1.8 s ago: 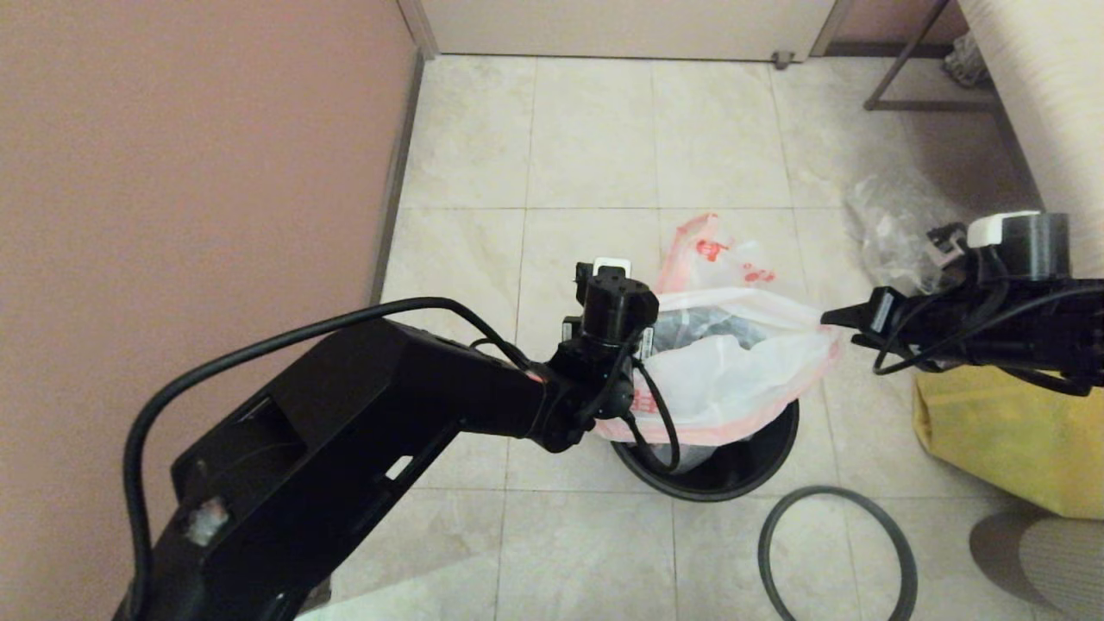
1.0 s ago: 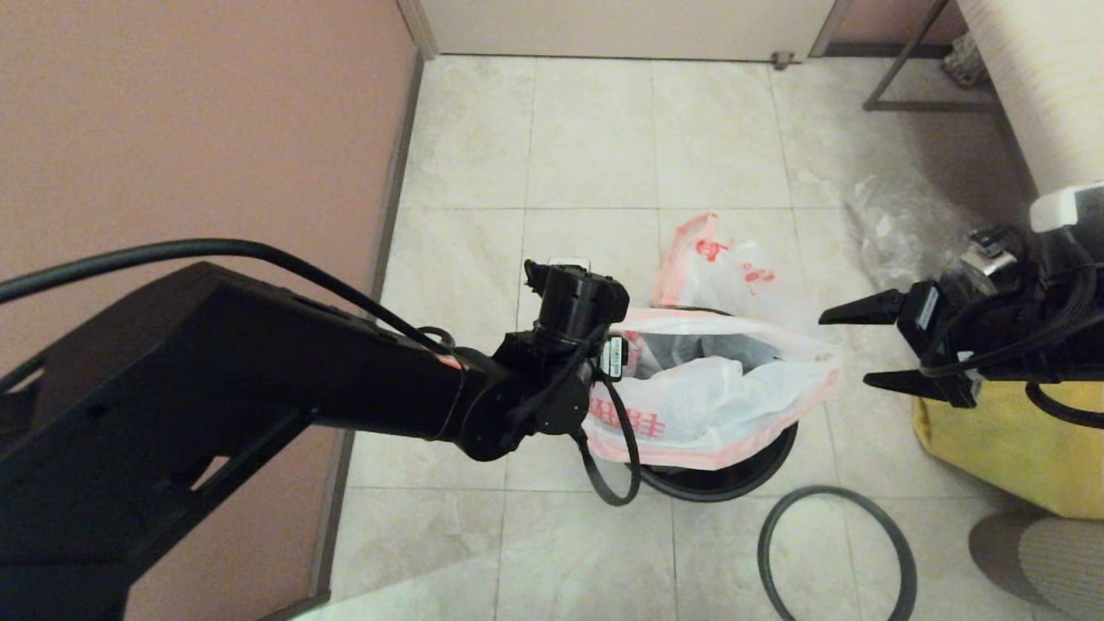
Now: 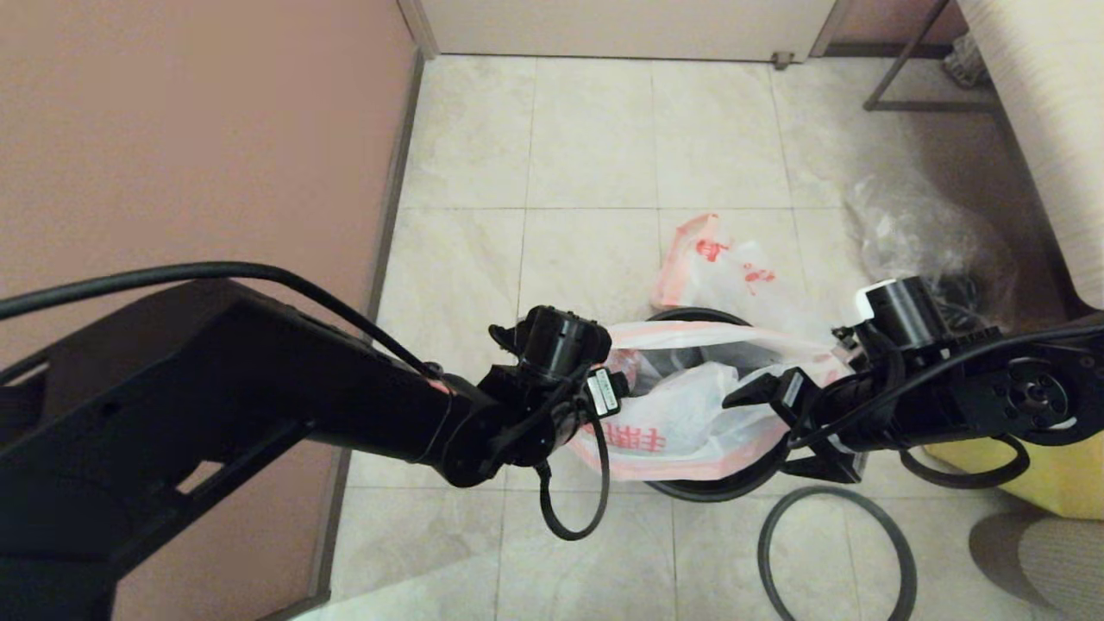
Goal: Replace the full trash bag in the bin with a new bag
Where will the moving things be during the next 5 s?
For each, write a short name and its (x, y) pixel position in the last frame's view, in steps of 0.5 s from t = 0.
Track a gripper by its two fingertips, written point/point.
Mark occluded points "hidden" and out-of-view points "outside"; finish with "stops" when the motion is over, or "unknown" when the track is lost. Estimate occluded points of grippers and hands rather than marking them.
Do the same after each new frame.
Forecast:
white bag with pink trim: (700, 398) (698, 381) (695, 364) (693, 349) (691, 342) (687, 332) (676, 313) (672, 310) (676, 317) (690, 352) (694, 370)
black round trash bin: (704, 404) (695, 383) (686, 362) (680, 348) stops
robot's left gripper: (554, 401)/(623, 380) (574, 402)/(592, 396) (605, 357)/(607, 357) (598, 378)/(599, 378) (599, 356)/(600, 356) (593, 327)/(594, 326) (587, 311)/(589, 310) (587, 317)/(588, 317) (590, 326)/(591, 325) (588, 414)/(590, 414) (582, 443)/(583, 443)
robot's right gripper: (728, 401)/(788, 462) (748, 392)/(812, 458) (754, 402)/(820, 468) (742, 400)/(805, 463) (724, 369)/(778, 434) (702, 347)/(745, 417) (690, 310)/(718, 382) (725, 328)/(733, 348) (750, 348)/(751, 349) (764, 390)/(765, 392) (762, 437)/(763, 438)

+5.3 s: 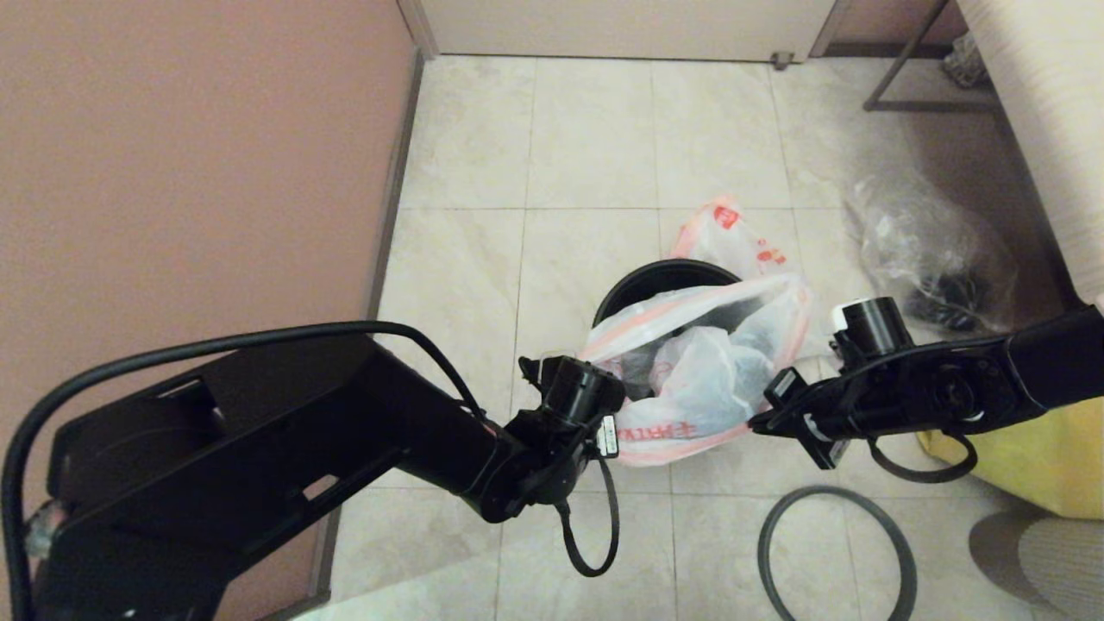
white bag with pink trim: (695, 367) (693, 359) (692, 362) (687, 379) (690, 376) (690, 376) (692, 375) (692, 375) (699, 384) (706, 393) (712, 399)
black round trash bin: (680, 348) (680, 348) (680, 348) (680, 348) (680, 348) (680, 348) (680, 348) (680, 349) (687, 358) (694, 367) (700, 373)
beige door: (624, 29) (624, 29) (624, 29) (624, 29) (624, 29) (632, 32) (648, 40) (665, 51) (672, 58) (680, 65) (687, 71)
robot's left gripper: (583, 423)/(584, 423) (577, 387)/(578, 387) (578, 396)/(579, 396) (550, 426)/(551, 426) (537, 409)/(581, 406) (522, 411)/(563, 410) (601, 445)/(602, 445) (598, 431)/(644, 416) (597, 419)/(658, 396) (609, 411)/(639, 400) (614, 398)/(622, 395)
robot's right gripper: (757, 423)/(758, 425) (774, 411)/(774, 412) (773, 404)/(786, 421) (775, 426)/(817, 476) (802, 417)/(858, 483) (838, 432)/(905, 505) (840, 450)/(914, 520) (844, 438)/(918, 509) (844, 431)/(918, 503) (849, 408)/(922, 483) (822, 408)/(899, 474)

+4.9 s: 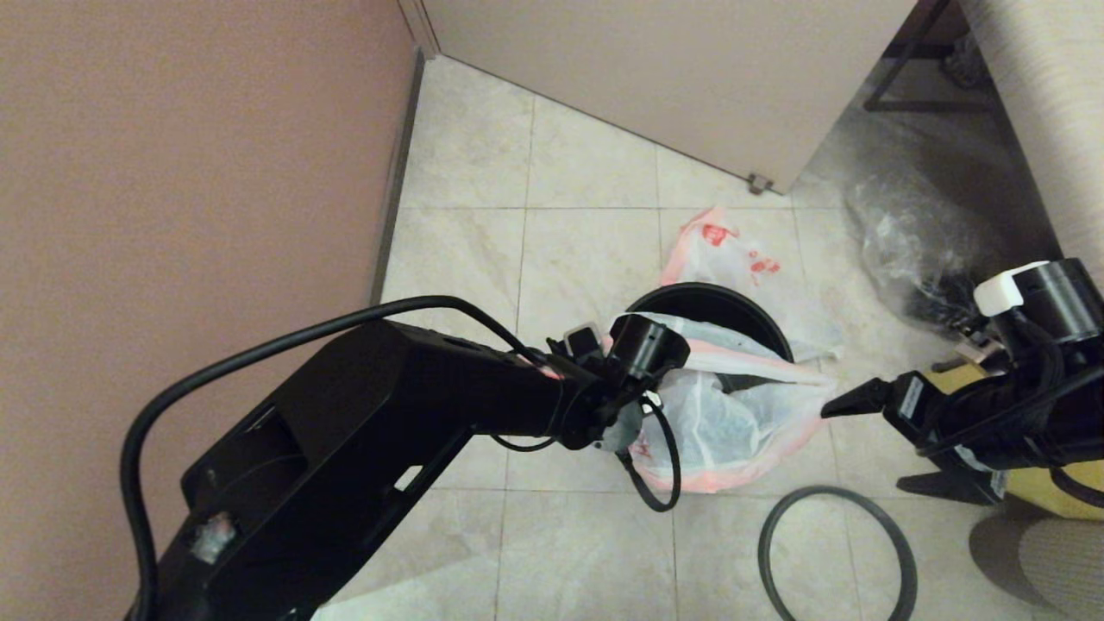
robot's left gripper: (615, 401)/(624, 397) (609, 391)/(617, 387) (612, 398)/(620, 395) (609, 399)/(617, 396) (603, 393)/(611, 390) stops
robot's right gripper: (828, 410)/(904, 478) (791, 398)/(866, 452) (782, 398)/(854, 450) (770, 385)/(837, 431) (796, 377)/(837, 407) (820, 392)/(821, 392) (813, 413)/(814, 414) (814, 394)/(815, 395) (848, 432)/(849, 433) (846, 413)/(847, 414) (829, 414)/(867, 443)

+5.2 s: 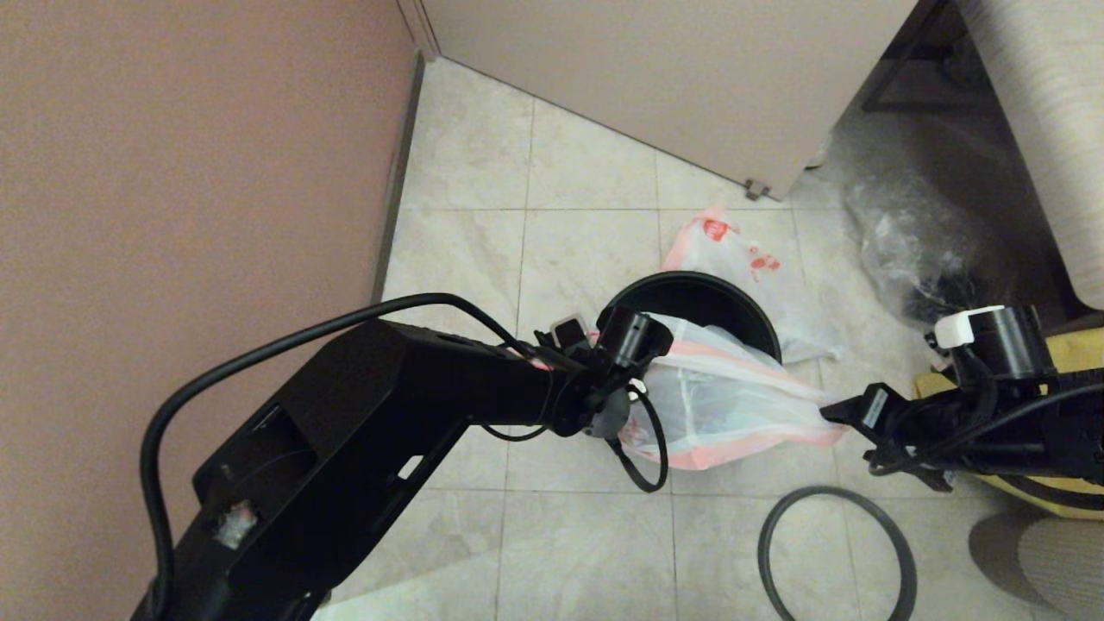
robot's right gripper: (823, 414)/(870, 451) (876, 421)/(911, 441) (850, 419)/(851, 420) (786, 435)/(816, 460) (750, 417)/(797, 459) (755, 416)/(782, 440) (777, 438)/(778, 439) (774, 463)/(775, 464) (794, 437)/(795, 438) (793, 422)/(812, 437) (815, 450)/(864, 485)

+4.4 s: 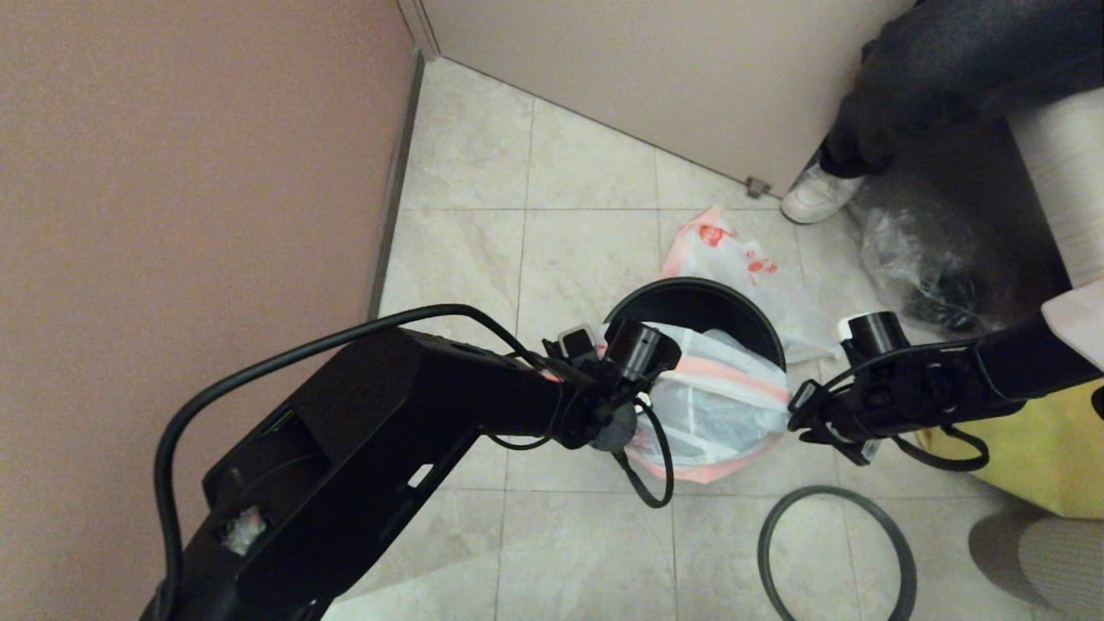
white bag with pink trim: (697, 398) (704, 407) (712, 415) (718, 423) (718, 432) (720, 439) (724, 457) (725, 481) (723, 488) (724, 473) (738, 474)
black round trash bin: (693, 369) (699, 375) (705, 381) (710, 390) (712, 405) (712, 415) (716, 436) (716, 467) (712, 476) (712, 462) (723, 463)
beige door: (688, 72) (682, 68) (676, 63) (670, 58) stops
robot's left gripper: (602, 402)/(610, 399) (603, 405)/(611, 403) (611, 413)/(619, 410) (617, 416)/(626, 413) (619, 423)/(628, 421) (634, 439)/(643, 438) (633, 465)/(643, 465) (623, 477)/(633, 477) (614, 470)/(623, 470) (624, 456)/(633, 455) (635, 455)/(644, 454)
robot's right gripper: (795, 425)/(807, 434) (807, 445)/(854, 478) (844, 477)/(846, 479) (818, 469)/(819, 470) (812, 427)/(813, 428) (814, 410)/(815, 411) (813, 403)/(814, 403) (814, 382)/(815, 383) (811, 382)/(812, 383) (783, 439)/(784, 440) (747, 425)/(748, 425)

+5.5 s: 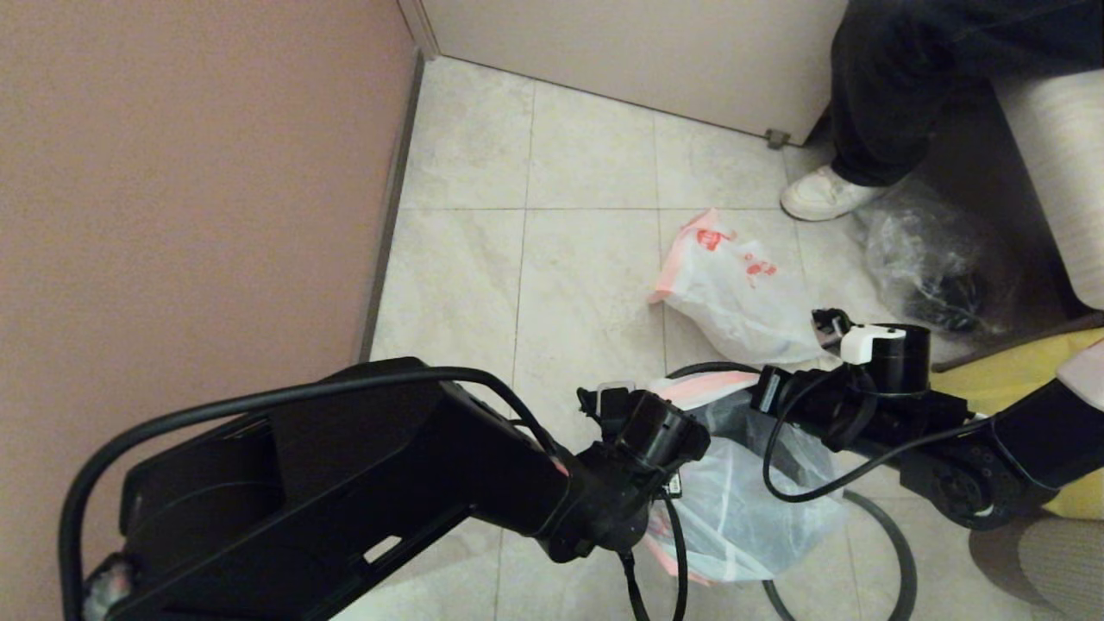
white bag with pink trim: (740, 474) (744, 477) (746, 478) (747, 474) (754, 462) (758, 450) (751, 441) (735, 427) (696, 398) (683, 385) (683, 386)
black round trash bin: (724, 467) (735, 471) (742, 473) (744, 469) (753, 456) (758, 445) (751, 436) (735, 424) (695, 396) (681, 381) (681, 381)
robot's left gripper: (636, 460)/(646, 460) (641, 472)/(651, 472) (649, 474)/(659, 474) (647, 470)/(656, 469) (658, 455)/(668, 455) (656, 456)/(666, 455) (646, 446)/(656, 446) (642, 430)/(652, 430) (597, 414)/(623, 411) (577, 392)/(634, 384) (571, 357)/(633, 346)
robot's right gripper: (743, 381)/(744, 381) (749, 360)/(750, 360) (753, 351)/(754, 352) (751, 355)/(752, 355) (765, 339)/(766, 339) (762, 325)/(762, 325) (779, 317)/(779, 318) (780, 314)/(781, 315) (843, 290)/(843, 292) (902, 315)/(903, 316) (906, 326)/(906, 328)

